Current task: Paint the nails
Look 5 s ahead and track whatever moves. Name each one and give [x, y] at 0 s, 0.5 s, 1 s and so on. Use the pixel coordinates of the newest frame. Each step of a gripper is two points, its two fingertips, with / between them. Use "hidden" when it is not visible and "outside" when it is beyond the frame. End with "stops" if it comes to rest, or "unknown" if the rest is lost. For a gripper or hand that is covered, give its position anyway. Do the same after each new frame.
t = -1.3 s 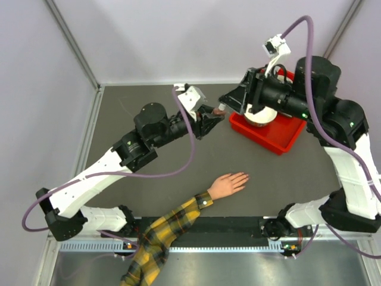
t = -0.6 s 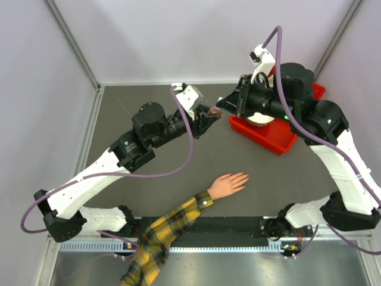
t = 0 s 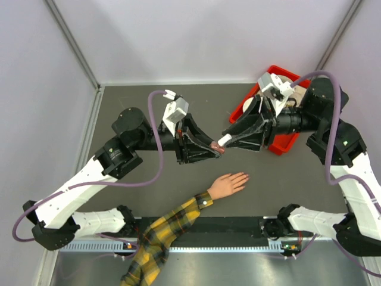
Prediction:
pink nail polish bottle: [217, 147] [219, 138] [220, 129] [221, 119] [221, 120] [220, 122] [219, 122] [215, 119] [210, 110] [208, 101] [203, 93]
white nail polish brush cap: [224, 140] [225, 131] [226, 122] [227, 113] [229, 111] [230, 109] [231, 109] [240, 115] [254, 141] [252, 168] [249, 166]
robot's left gripper: [221, 148]/[221, 154] [220, 119]/[223, 124] [224, 118]/[226, 124] [224, 118]/[226, 124] [222, 120]/[225, 126] [221, 122]/[224, 127] [221, 122]/[224, 127] [217, 121]/[220, 127] [209, 108]/[213, 112] [206, 100]/[211, 103] [203, 95]/[207, 98]
robot's right gripper: [224, 144]/[222, 133] [223, 109]/[234, 102] [225, 110]/[230, 108] [226, 110]/[228, 110] [230, 107]/[231, 106] [231, 106]/[232, 106] [232, 106]/[233, 105] [239, 102]/[240, 102] [253, 147]/[254, 147] [252, 164]/[253, 164] [252, 164]/[253, 164]

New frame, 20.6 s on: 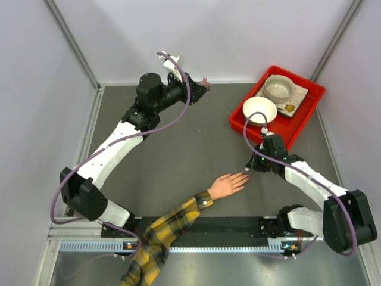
pink nail polish bottle: [204, 83] [204, 83] [205, 84] [206, 85] [211, 95] [216, 124] [221, 134] stops
white nail polish brush cap: [248, 167] [249, 167] [250, 164] [253, 160] [251, 122] [243, 112] [237, 118] [234, 125] stops
robot's left gripper: [204, 85]/[208, 87] [204, 85]/[207, 86] [203, 85]/[207, 86] [203, 86]/[207, 88] [213, 96]/[215, 100] [216, 123]/[216, 128] [224, 137]/[224, 142] stops
robot's right gripper: [248, 166]/[250, 166] [249, 166]/[250, 166] [250, 166]/[251, 166] [251, 161]/[253, 161] [253, 117]/[255, 117] [247, 109]/[248, 109] [238, 113]/[239, 113] [233, 124]/[234, 123] [234, 120]/[235, 119] stops

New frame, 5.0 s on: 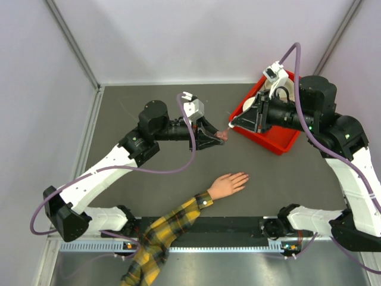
pink nail polish bottle: [222, 135] [222, 134] [223, 133] [223, 133] [224, 127] [222, 117] [214, 128] [217, 148] [217, 148] [219, 146] [215, 135]
white nail polish brush cap: [233, 123] [231, 125] [229, 126] [227, 128] [229, 122] [227, 110] [217, 122] [222, 140] [223, 141] [223, 139] [218, 129]
robot's left gripper: [224, 136]/[224, 141] [224, 136]/[225, 141] [225, 134]/[225, 139] [225, 133]/[225, 138] [224, 123]/[227, 129] [222, 109]/[227, 114] [217, 130]/[219, 136] [220, 149]/[221, 154] [220, 150]/[221, 155] [221, 147]/[222, 152] [210, 120]/[214, 124]
robot's right gripper: [232, 121]/[233, 120] [231, 123]/[232, 122] [229, 124]/[230, 124] [227, 127]/[228, 126] [227, 120]/[229, 120] [214, 112]/[229, 115] [228, 131]/[236, 119] [223, 138]/[222, 132] [222, 139]/[223, 133] [221, 138]/[221, 136] [214, 114]/[215, 114]

